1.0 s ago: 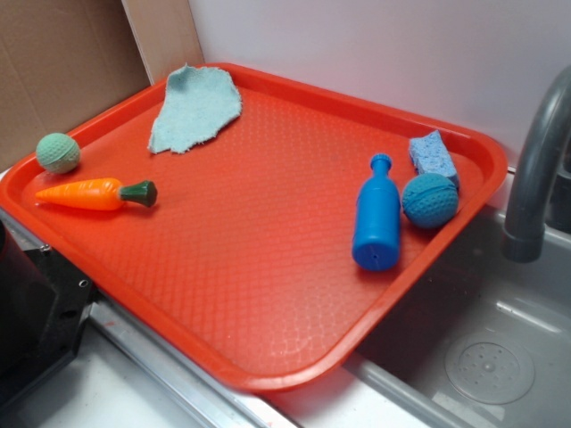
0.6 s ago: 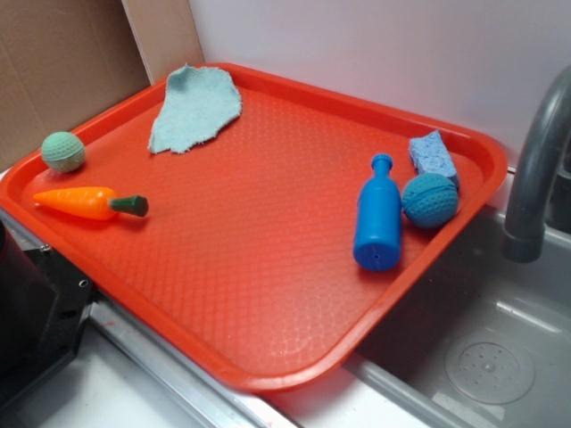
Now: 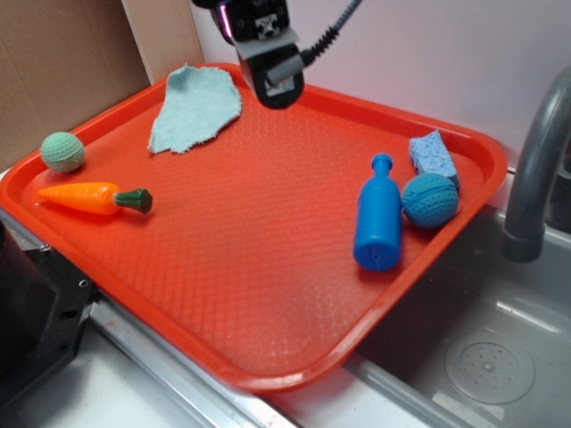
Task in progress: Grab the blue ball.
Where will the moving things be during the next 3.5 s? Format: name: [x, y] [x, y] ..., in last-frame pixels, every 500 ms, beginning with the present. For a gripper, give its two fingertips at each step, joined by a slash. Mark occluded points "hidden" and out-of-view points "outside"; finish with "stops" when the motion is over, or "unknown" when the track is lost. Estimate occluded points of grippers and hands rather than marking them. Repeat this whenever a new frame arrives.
blue ball: [430, 201] [430, 201] [430, 201] [430, 201] [430, 201] [427, 203] [416, 199] [292, 85]
blue plastic bottle: [377, 218] [377, 218] [377, 218] [377, 218] [377, 218] [381, 218] [371, 220] [222, 243]
robot's right gripper: [255, 43]/[287, 88] [258, 45]/[289, 90] [353, 103]/[387, 146] [394, 155]/[427, 199] [425, 168]/[456, 217] [444, 200]/[470, 239] [427, 195]/[443, 220] [260, 42]/[277, 58]

